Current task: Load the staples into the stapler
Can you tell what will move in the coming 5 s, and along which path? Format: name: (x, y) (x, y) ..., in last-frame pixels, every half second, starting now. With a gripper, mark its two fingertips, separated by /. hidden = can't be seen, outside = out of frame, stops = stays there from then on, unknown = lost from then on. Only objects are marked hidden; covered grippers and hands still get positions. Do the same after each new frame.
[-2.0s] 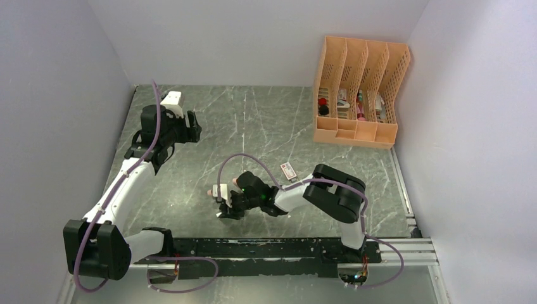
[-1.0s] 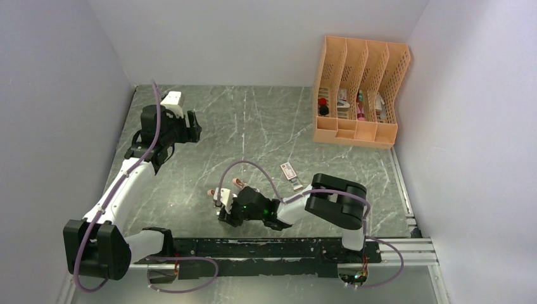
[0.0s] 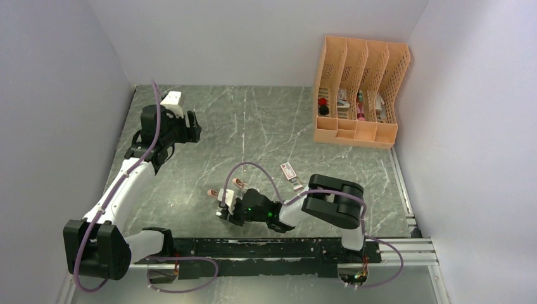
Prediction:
silver staple strip: (218, 213) (221, 213) (227, 212) (237, 204) (250, 194) (255, 192) (261, 187) (266, 180) (254, 184) stops
robot's right gripper: (221, 217)/(222, 214) (221, 216)/(222, 213) (229, 216)/(229, 214) (236, 206)/(237, 203) (253, 194)/(254, 192) (256, 193)/(258, 191) (263, 189)/(264, 187) (267, 182)/(268, 180) (255, 187)/(256, 184) (251, 182)/(251, 179) (255, 185)/(255, 183)

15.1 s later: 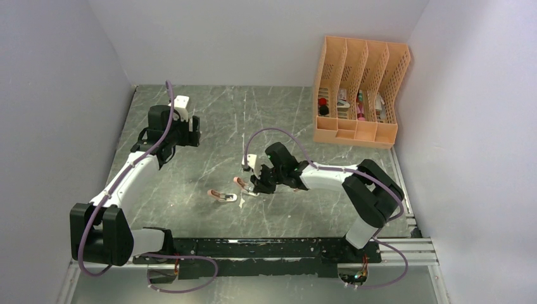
robot's right gripper: (253, 190)/(254, 188) (253, 190)/(253, 188) (253, 190)/(253, 188) (253, 190)/(253, 187) (252, 191)/(253, 185) (251, 194)/(254, 182) (251, 188)/(255, 176) stops

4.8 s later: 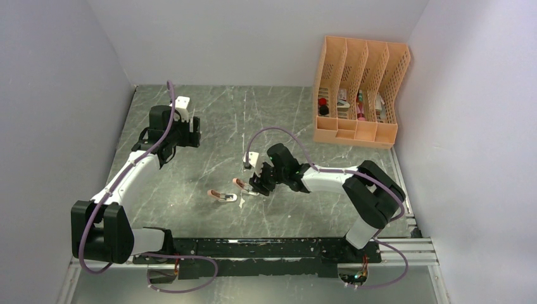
robot's right gripper: (252, 190)/(255, 178) (251, 187)/(254, 175) (251, 188)/(254, 176) (251, 188)/(254, 177) (250, 187)/(254, 176) (249, 178)/(253, 166) (255, 184)/(259, 173) (253, 190)/(257, 180) (256, 192)/(259, 181) (250, 193)/(254, 182) (249, 196)/(254, 185)

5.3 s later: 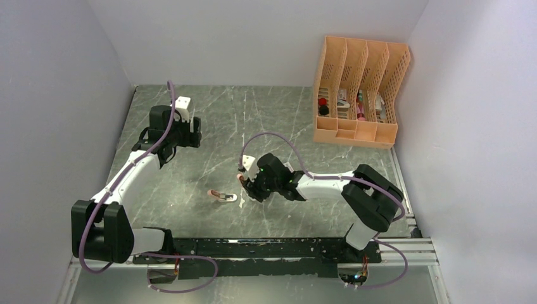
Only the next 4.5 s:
pink and white stapler: (247, 188) (247, 183) (244, 182) (236, 173) stops
robot's left gripper: (182, 133)/(202, 136) (182, 132)/(201, 136) (182, 133)/(201, 136) (182, 132)/(201, 136) (181, 130)/(201, 134) (196, 119)/(215, 124) (198, 124)/(217, 129) stops
robot's right gripper: (250, 194)/(254, 185) (254, 188)/(256, 185) (252, 186)/(253, 183) (241, 179)/(243, 171) (255, 160)/(261, 154) (285, 174)/(289, 172) (290, 177)/(294, 175) (285, 179)/(301, 174) (283, 176)/(298, 170) (284, 178)/(297, 172)

